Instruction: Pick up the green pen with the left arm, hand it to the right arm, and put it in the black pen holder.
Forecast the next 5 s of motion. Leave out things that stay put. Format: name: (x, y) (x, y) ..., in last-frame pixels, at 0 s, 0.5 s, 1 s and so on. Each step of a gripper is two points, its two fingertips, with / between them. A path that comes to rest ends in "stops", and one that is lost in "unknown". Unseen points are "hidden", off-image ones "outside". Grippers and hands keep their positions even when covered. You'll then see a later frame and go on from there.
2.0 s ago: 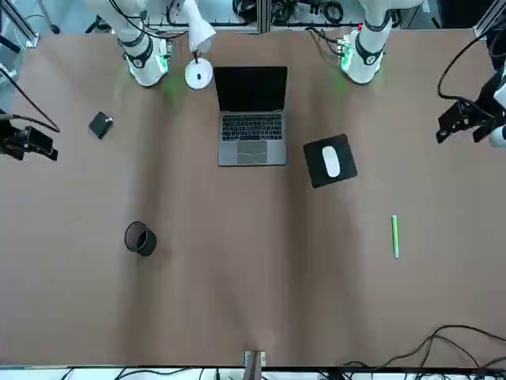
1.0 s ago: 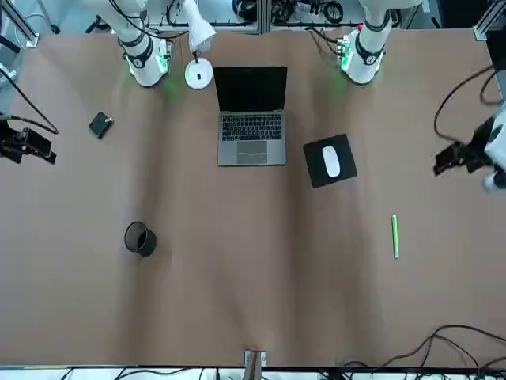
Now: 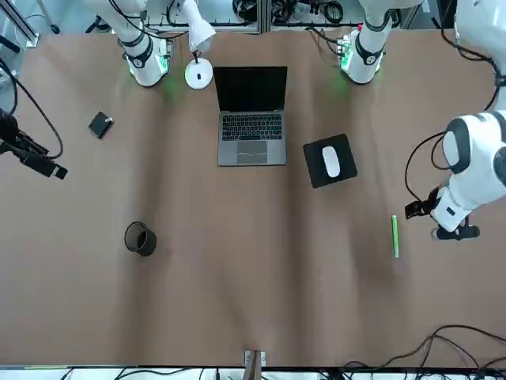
green pen: (395, 237) (395, 237) (395, 237) (395, 237) (397, 237) (399, 239) (396, 236) (384, 230) (348, 215) (301, 194) (259, 165)
left gripper: (64, 177)/(47, 172) (78, 183)/(69, 158) (97, 187)/(91, 153) (117, 196)/(113, 160) (140, 207)/(136, 169) (154, 211)/(150, 174) (166, 211)/(160, 174) (177, 212)/(171, 175) (190, 211)/(185, 174) (202, 207)/(197, 170) (229, 197)/(223, 163)
right gripper: (406, 217)/(431, 215) (396, 222)/(416, 220) (389, 223)/(406, 221) (390, 222)/(400, 221) (392, 223)/(399, 222) (394, 224)/(402, 223) (393, 220)/(401, 220) (385, 214)/(392, 215) (352, 202)/(359, 207) (311, 183)/(318, 191) (272, 158)/(275, 165)

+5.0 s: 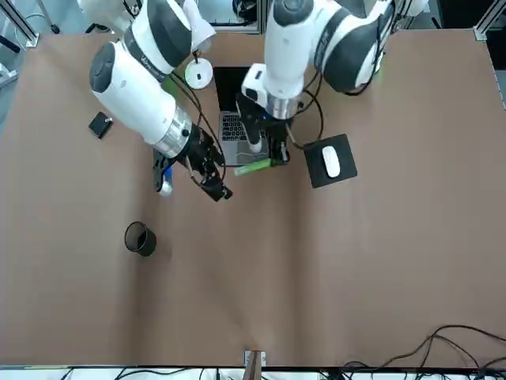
green pen: (259, 165) (251, 158) (249, 163) (248, 167) (247, 171) (246, 171) stops
left gripper: (229, 197)/(223, 163) (231, 196)/(225, 161) (232, 195)/(226, 162) (233, 191)/(229, 164) (235, 188)/(231, 164) (234, 188)/(231, 165) (231, 191)/(228, 169) (230, 188)/(228, 171) stops
right gripper: (272, 158)/(275, 165) (262, 152)/(264, 159) (258, 157)/(261, 164) (256, 161)/(258, 169) (255, 165)/(257, 173) (254, 165)/(256, 173) (254, 165)/(256, 173) (255, 167)/(257, 174) (256, 168)/(258, 176) (255, 164)/(259, 173) (252, 158)/(259, 171)

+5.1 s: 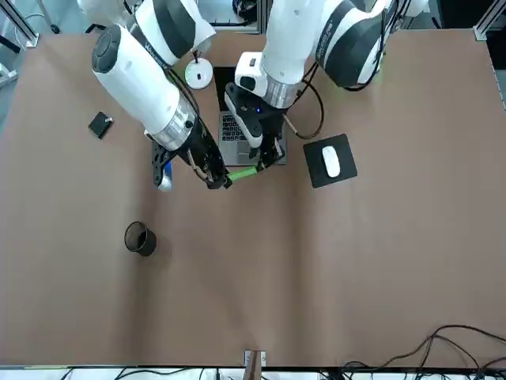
green pen: (243, 173) (240, 176) (211, 191) (177, 198) (147, 207) (123, 223) (118, 238) (122, 242) (128, 243) (132, 242) (135, 241)
left gripper: (229, 185)/(228, 175) (228, 187)/(225, 177) (199, 205)/(196, 197) (169, 215)/(166, 208) (142, 223)/(139, 215) (121, 236)/(117, 228) (117, 248)/(113, 239) (120, 251)/(117, 242) (126, 251)/(124, 243) (131, 251)/(128, 242) (133, 250)/(133, 239)
right gripper: (251, 157)/(259, 171) (263, 147)/(271, 163) (299, 155)/(320, 170) (353, 149)/(390, 170) (405, 144)/(444, 161) (437, 145)/(476, 151) (437, 154)/(474, 157) (430, 147)/(465, 149) (425, 146)/(460, 148) stops

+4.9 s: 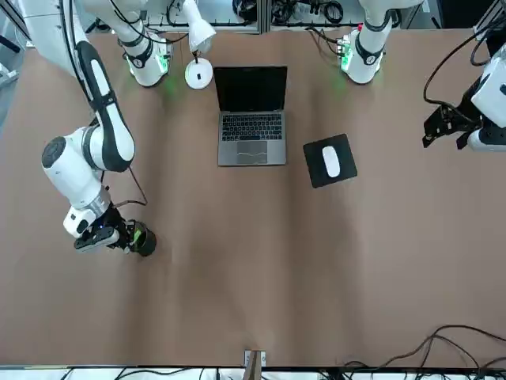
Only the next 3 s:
left gripper: (134, 249)/(131, 240) (128, 253)/(139, 236) (117, 254)/(145, 235) (90, 228)/(116, 217) (42, 179)/(74, 176) (1, 139)/(37, 144) (4, 163)/(41, 164)

